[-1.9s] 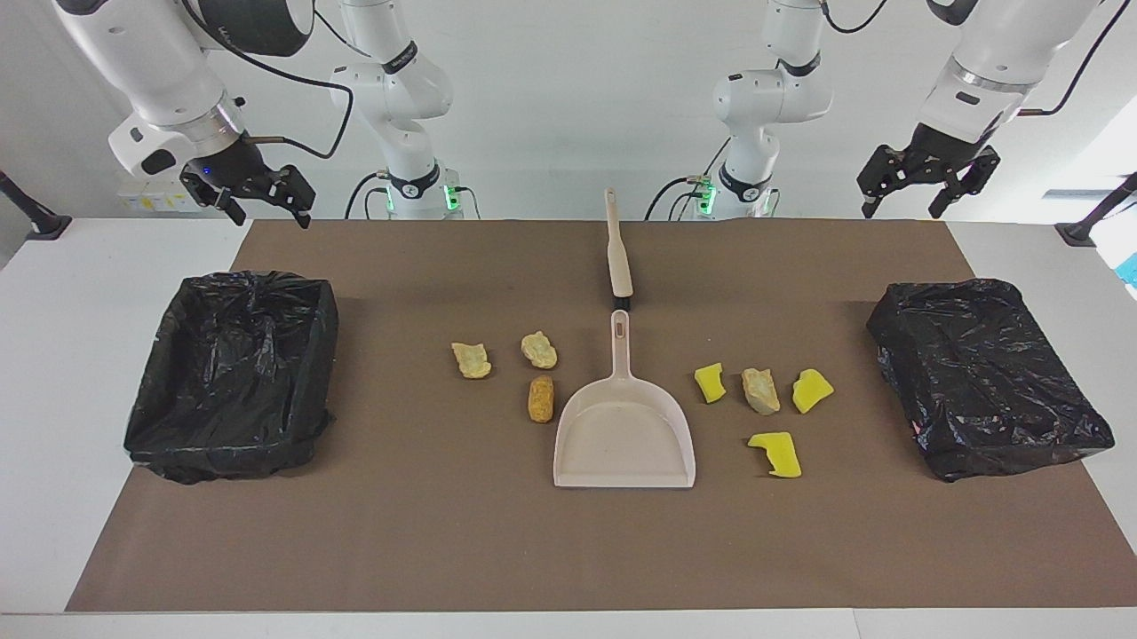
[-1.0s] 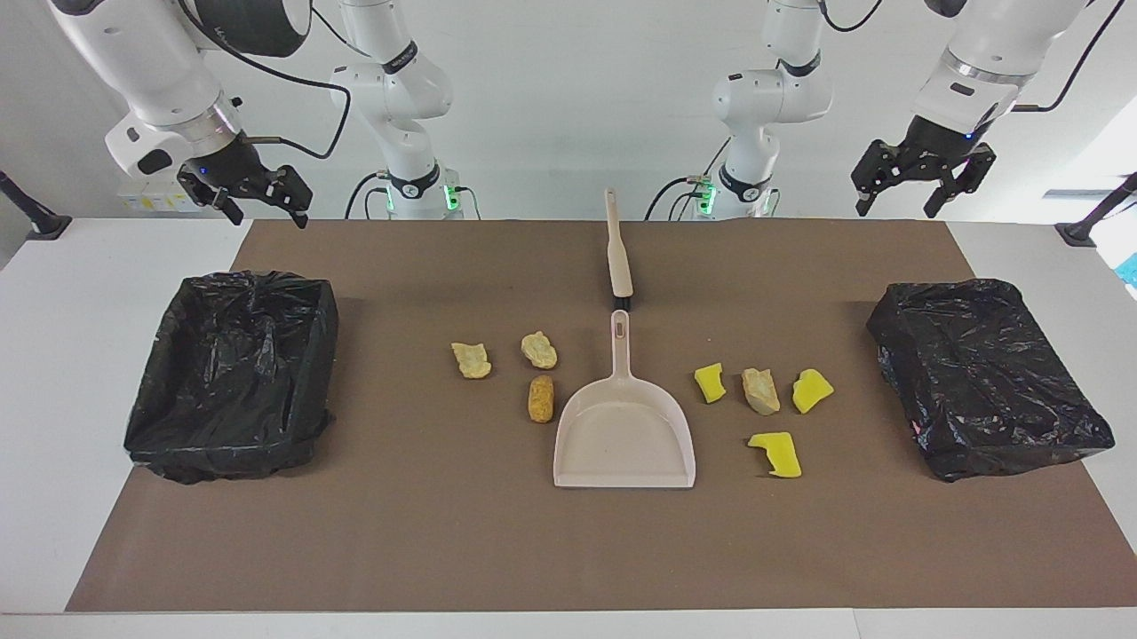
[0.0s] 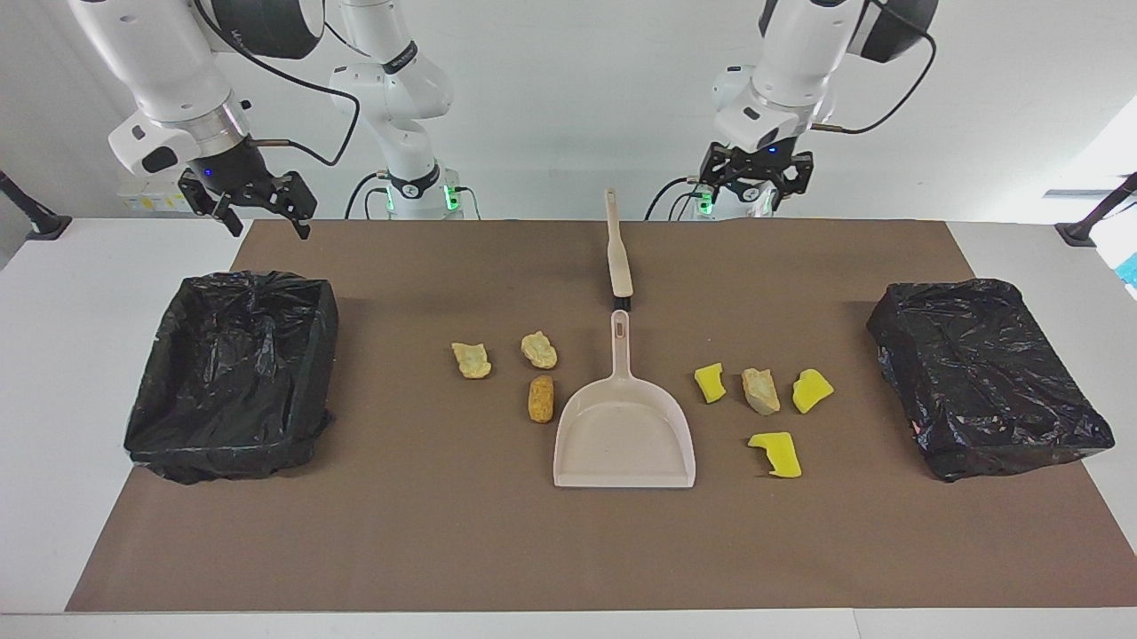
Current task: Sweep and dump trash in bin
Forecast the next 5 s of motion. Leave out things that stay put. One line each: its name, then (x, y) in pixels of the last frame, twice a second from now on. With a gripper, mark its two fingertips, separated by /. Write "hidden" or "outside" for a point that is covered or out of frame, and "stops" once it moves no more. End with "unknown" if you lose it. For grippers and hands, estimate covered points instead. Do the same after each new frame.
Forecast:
beige hand brush: (618, 254) (618, 254) (618, 254) (618, 254) (618, 254) (655, 258) (727, 285) (823, 332) (867, 393) (874, 418) (887, 433)
robot's left gripper: (718, 201)/(774, 207) (637, 204)/(685, 209) (604, 223)/(646, 226) (589, 220)/(630, 223) (604, 230)/(620, 231) (630, 226)/(642, 227) (712, 233)/(725, 234) (808, 291)/(822, 293) (851, 352)/(867, 353) (851, 383)/(866, 384) (862, 391)/(877, 392)
robot's right gripper: (240, 232)/(303, 235) (244, 235)/(307, 237) (245, 237)/(308, 239) (251, 238)/(313, 239) (256, 239)/(319, 240) (289, 252)/(354, 251) (370, 297)/(432, 296) (510, 336)/(564, 338) (577, 347)/(629, 350) (596, 352)/(645, 353) (606, 361)/(635, 361)

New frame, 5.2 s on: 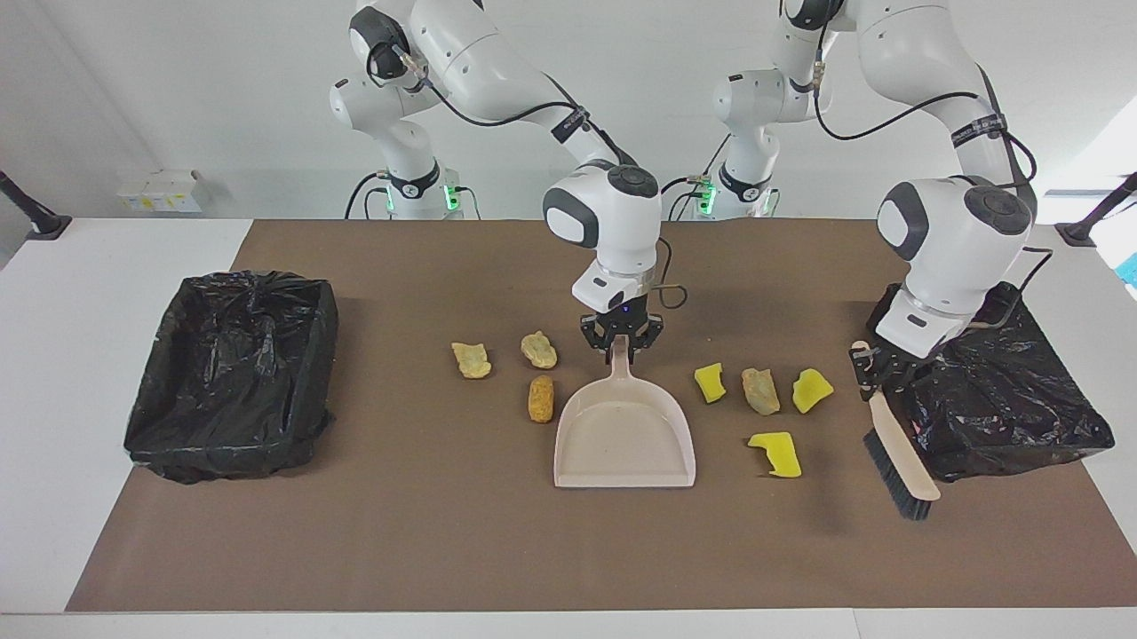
beige hand brush: (894, 437) (902, 453) (869, 421) (834, 391) (800, 382) (738, 350) (767, 348) (733, 344) (709, 339) (711, 339) (683, 336)
beige dustpan: (624, 422) (624, 426) (598, 396) (571, 374) (553, 373) (570, 374) (595, 362) (562, 357) (551, 357) (552, 357) (570, 355)
small yellow-green sponge piece: (709, 382) (709, 382) (709, 382) (709, 382) (709, 382) (641, 385) (662, 371) (652, 367) (635, 360) (634, 360) (617, 352)
croissant piece: (760, 390) (760, 390) (760, 390) (759, 390) (746, 389) (676, 383) (691, 378) (677, 377) (656, 375) (656, 375) (637, 373)
yellow sponge chunk: (812, 390) (812, 390) (812, 390) (801, 386) (771, 380) (708, 373) (728, 383) (709, 382) (686, 380) (686, 380) (662, 380)
L-shaped yellow sponge piece: (776, 453) (776, 453) (776, 453) (776, 453) (776, 453) (731, 449) stops
robot's left gripper: (868, 397)/(883, 398) (876, 412)/(892, 412) (853, 385)/(867, 386) (822, 357)/(835, 358) (738, 337)/(751, 340) (725, 316)/(739, 317) (749, 318)/(761, 316) (705, 314)/(717, 313) (693, 311)/(705, 310) (698, 314)/(710, 313) (653, 299)/(665, 300)
robot's right gripper: (608, 362)/(630, 362) (604, 359)/(620, 358) (569, 337)/(584, 331) (511, 334)/(521, 322) (489, 345)/(497, 331) (508, 348)/(515, 335) (536, 340)/(540, 327) (486, 332)/(493, 318) (497, 329)/(502, 315) (513, 330)/(515, 316) (524, 334)/(526, 321)

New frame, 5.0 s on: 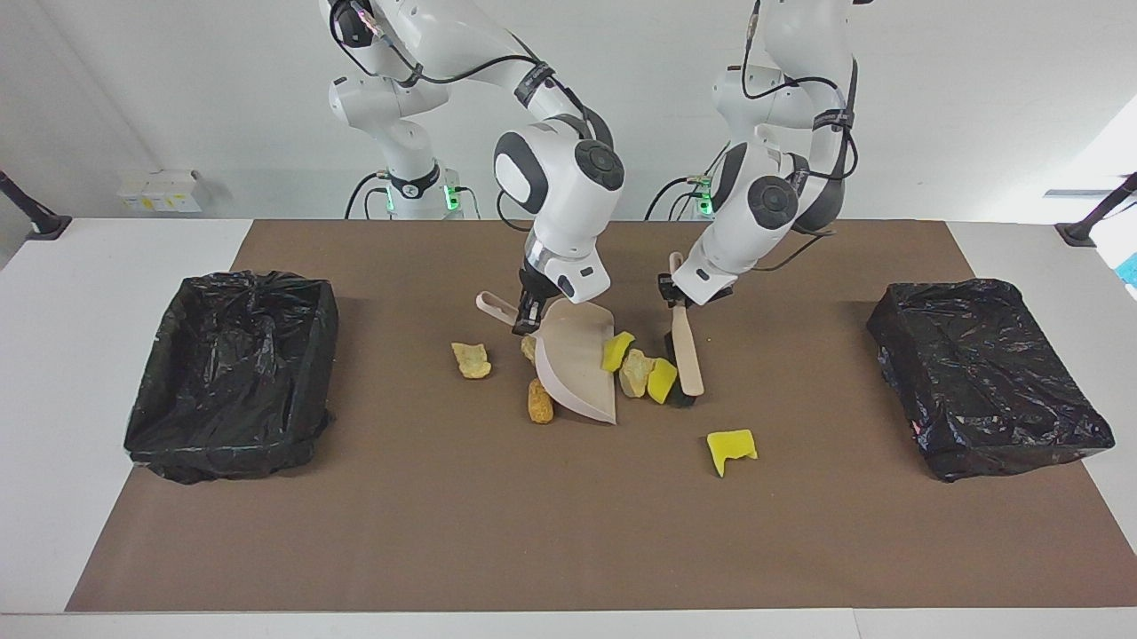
beige hand brush: (682, 335) (645, 327) (685, 330) (730, 350) (799, 430) (750, 417) (711, 394) (663, 343) (668, 321) (686, 316) (732, 319)
beige dustpan: (570, 355) (611, 362) (615, 364) (615, 366) (615, 367) (602, 367) (602, 366) (608, 375) stops
croissant piece: (636, 373) (604, 357) (623, 366) (648, 369) (673, 380) (663, 385) (657, 373) (644, 348) stops
yellow sponge chunk: (661, 380) (622, 357) (655, 367) (685, 403) (693, 410) (693, 410) (675, 398) (649, 367) (666, 364) (677, 362) (689, 359)
L-shaped yellow sponge piece: (730, 449) (730, 449) (730, 449) (730, 449) (730, 449) (714, 442) (674, 423) (647, 383) (649, 380) (653, 398) (659, 402)
robot's left gripper: (651, 298)/(663, 299) (640, 292)/(653, 294) (696, 302)/(710, 304) (790, 360)/(804, 361) (775, 387)/(789, 389) (732, 370)/(745, 373) (688, 332)/(700, 337) (669, 305)/(681, 310) (673, 284)/(686, 289) (697, 278)/(710, 282) (733, 291)/(744, 290)
robot's right gripper: (525, 334)/(527, 321) (556, 343)/(558, 330) (559, 346)/(562, 332) (553, 351)/(556, 337) (554, 347)/(558, 334) (548, 338)/(553, 325) (548, 342)/(553, 329) (547, 358)/(551, 345) stops

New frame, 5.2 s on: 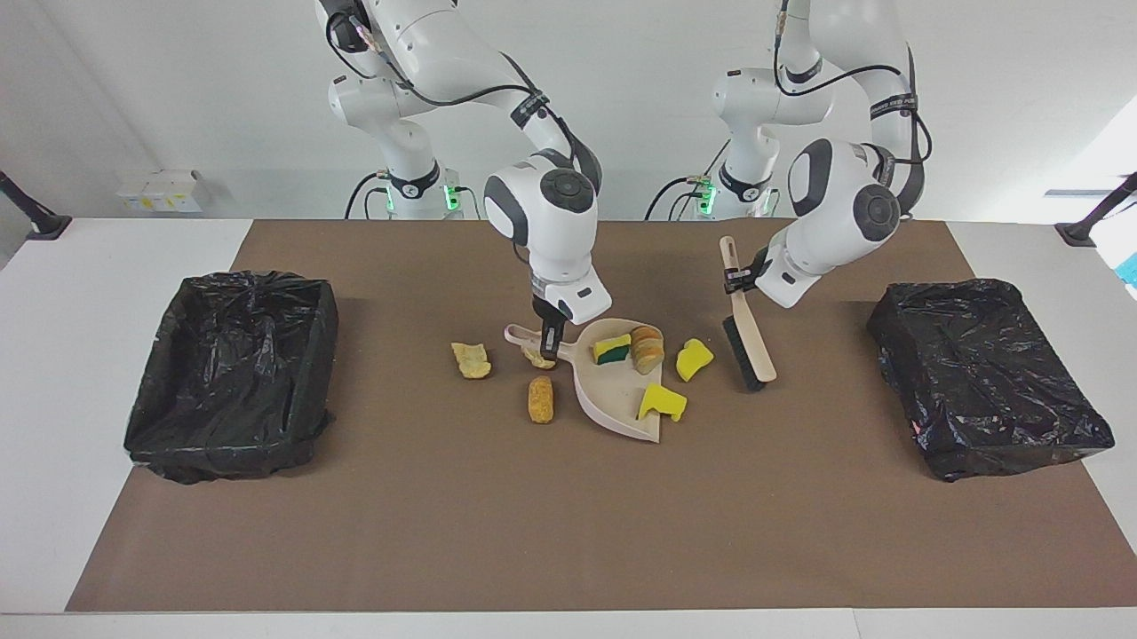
beige hand brush: (746, 319) (704, 328) (654, 337) (666, 330) (696, 300) (714, 286) (705, 263) (660, 258) (633, 266) stops
beige dustpan: (609, 375) (609, 374) (609, 373) (608, 373) (601, 366) (599, 359) (597, 344) (574, 332) (488, 334) (368, 335) (262, 327)
small yellow-green sponge piece: (611, 350) (603, 346) (593, 343) (593, 343) (586, 337) (583, 332) (577, 322) (552, 314) (471, 316) (355, 318) (248, 307)
croissant piece: (647, 348) (634, 349) (618, 350) (622, 344) (617, 339) (615, 332) (610, 317) (586, 303) (506, 304) (392, 307) (286, 301)
yellow sponge chunk: (693, 359) (663, 363) (629, 367) (638, 364) (655, 359) (656, 348) (653, 326) (622, 308) (533, 311) (417, 316) (314, 312)
L-shaped yellow sponge piece: (661, 403) (642, 400) (620, 398) (638, 396) (634, 392) (633, 385) (630, 369) (600, 354) (507, 357) (383, 358) (273, 349)
robot's left gripper: (717, 294)/(729, 292) (671, 303)/(683, 303) (647, 305)/(659, 307) (661, 287)/(673, 288) (684, 261)/(698, 262) (699, 251)/(713, 251) (702, 227)/(715, 226) (639, 226)/(651, 226) (620, 243)/(631, 243) (613, 244)/(638, 244) (621, 260)/(663, 256)
robot's right gripper: (549, 359)/(552, 346) (551, 357)/(553, 344) (550, 357)/(552, 344) (547, 356)/(549, 343) (539, 351)/(541, 338) (535, 349)/(537, 335) (525, 350)/(526, 335) (507, 351)/(507, 336) (423, 350)/(424, 334) (294, 353)/(298, 338) (172, 328)/(178, 313)

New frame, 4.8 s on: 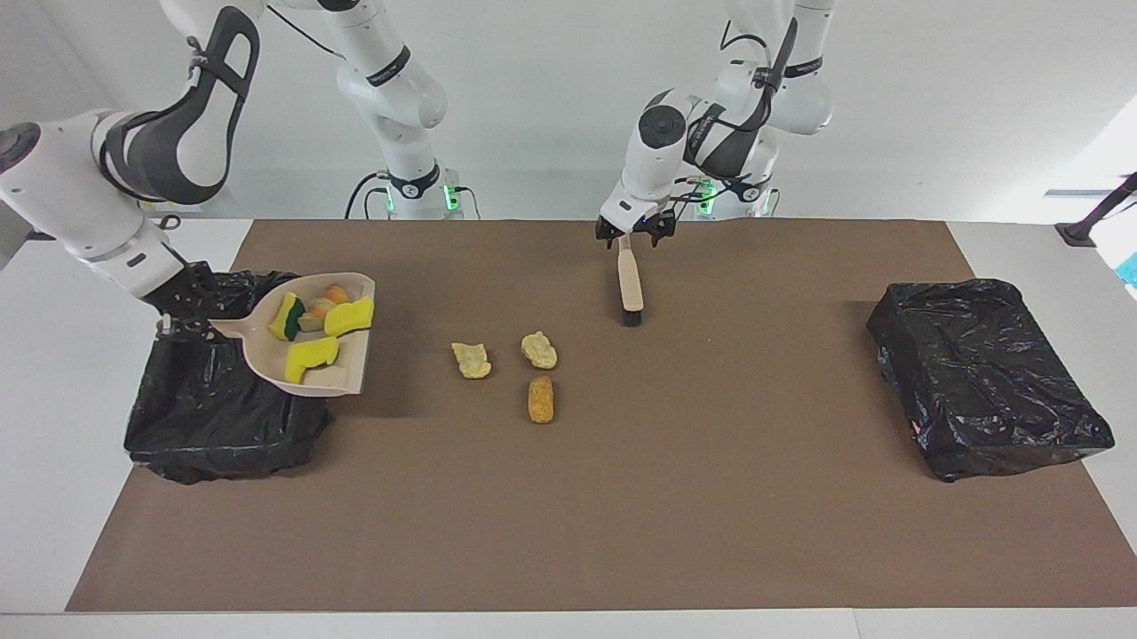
beige dustpan: (298, 334) (216, 318) (156, 307) (149, 302) (142, 293) (131, 287) (137, 286) (178, 294) (247, 316) (313, 328) (437, 347)
small yellow-green sponge piece: (286, 316) (207, 297) (164, 289) (194, 295) (231, 309) (279, 331) (293, 337) (293, 337) (293, 337) hidden (293, 337)
croissant piece: (323, 307) (246, 296) (205, 293) (229, 314) (226, 326) (223, 325) (221, 327) (217, 328) hidden (215, 330) (215, 330)
yellow sponge chunk: (350, 316) (278, 311) (248, 318) (246, 339) (238, 346) (237, 347) (240, 348) (243, 348) hidden (243, 348) (243, 348)
L-shaped yellow sponge piece: (311, 357) (228, 341) (173, 335) (171, 334) (165, 325) (180, 325) (205, 366) (202, 380) stops
robot's left gripper: (608, 247)/(650, 246) (660, 271)/(705, 267) (750, 285)/(798, 286) (820, 252)/(875, 254) (829, 243)/(887, 245) (849, 205)/(912, 207) stops
robot's right gripper: (220, 341)/(225, 326) (125, 313)/(130, 297) (57, 283)/(64, 266) (53, 277)/(61, 260) (43, 261)/(51, 243) (32, 249)/(41, 231) (40, 238)/(49, 221) (87, 247)/(99, 232) (180, 255)/(198, 244) (279, 253)/(299, 248) (412, 273)/(431, 269)

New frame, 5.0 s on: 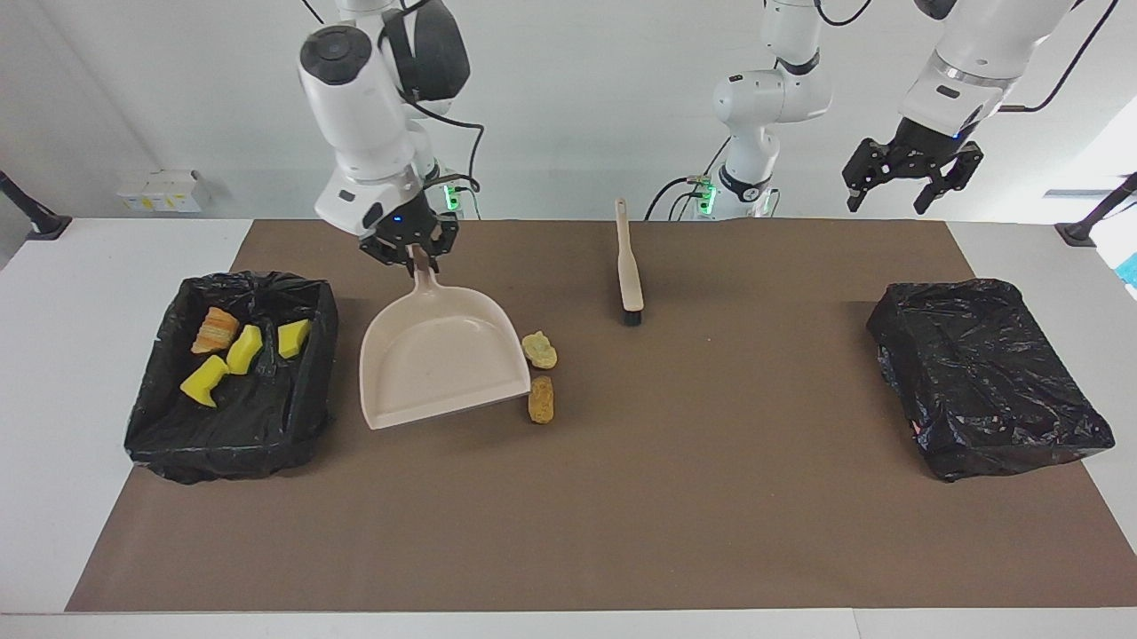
beige dustpan: (441, 348) (558, 364) (617, 424) (634, 436) stops
robot's right gripper: (416, 274)/(435, 270) (542, 293)/(561, 292) (611, 359)/(628, 360) (622, 371)/(650, 372) (570, 341)/(628, 342) (538, 283)/(596, 282) (492, 264)/(548, 261) (513, 255)/(566, 249) (552, 233)/(601, 230) (584, 240)/(629, 237) (602, 244)/(643, 244)

